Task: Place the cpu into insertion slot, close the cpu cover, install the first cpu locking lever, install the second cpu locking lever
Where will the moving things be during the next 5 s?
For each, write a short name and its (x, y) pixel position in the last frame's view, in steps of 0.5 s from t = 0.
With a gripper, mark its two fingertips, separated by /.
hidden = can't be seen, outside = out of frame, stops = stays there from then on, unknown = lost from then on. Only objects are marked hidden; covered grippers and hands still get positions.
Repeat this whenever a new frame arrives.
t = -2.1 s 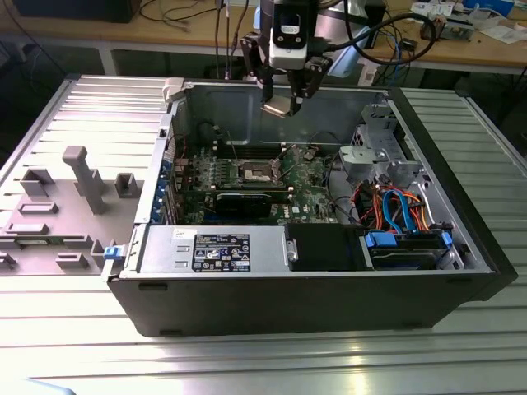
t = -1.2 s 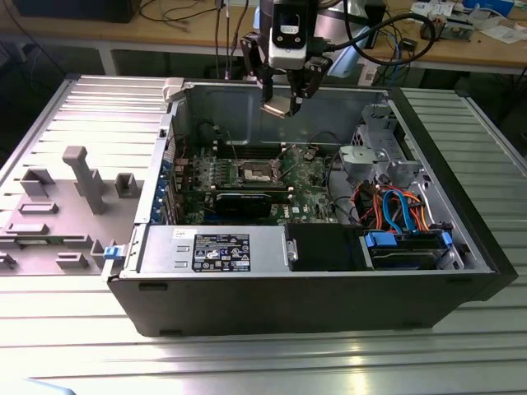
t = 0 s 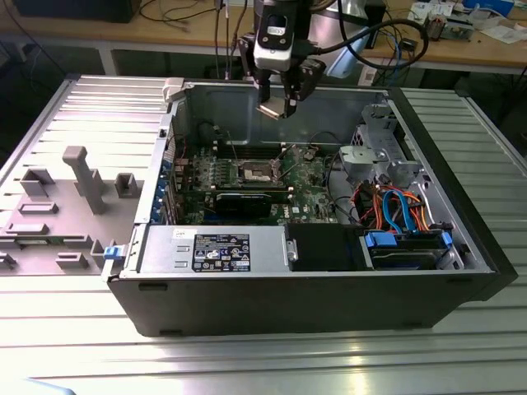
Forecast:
square silver CPU chip: (274, 107) (273, 108) (271, 108) (271, 109) (271, 109) (271, 110) (270, 112) (270, 115) (269, 117) stops
gripper: (287, 115)/(265, 104) (283, 116)/(262, 104) (283, 117)/(262, 105) (282, 117)/(262, 105) (282, 117)/(262, 105) (282, 117)/(262, 105) (282, 119)/(263, 106) (281, 123)/(264, 109) (280, 126)/(264, 112) (279, 129)/(264, 115) (277, 133)/(264, 118)

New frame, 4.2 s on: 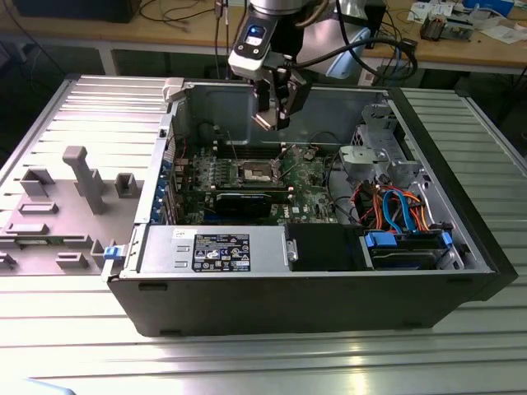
square silver CPU chip: (269, 118) (269, 119) (268, 120) (268, 121) (268, 123) (267, 126) (266, 131) (266, 137) (266, 141) stops
gripper: (280, 127)/(264, 113) (278, 132)/(263, 117) (277, 133)/(263, 118) (277, 133)/(263, 118) (277, 133)/(264, 118) (276, 135)/(264, 120) (275, 142)/(264, 126) (272, 148)/(265, 132) (270, 153)/(265, 137) stops

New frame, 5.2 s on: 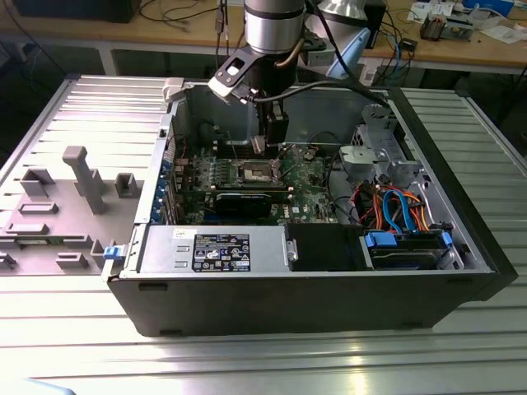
square silver CPU chip: (266, 143) (266, 147) (265, 151) (264, 152) (264, 152) (264, 152) (264, 153) (263, 156) (262, 159) stops
gripper: (270, 154)/(265, 138) (269, 159)/(265, 143) (268, 161)/(264, 145) (267, 163)/(264, 147) (267, 164)/(264, 147) (267, 164)/(264, 147) (267, 164)/(264, 148) (264, 168)/(262, 152) (263, 169)/(261, 153) stops

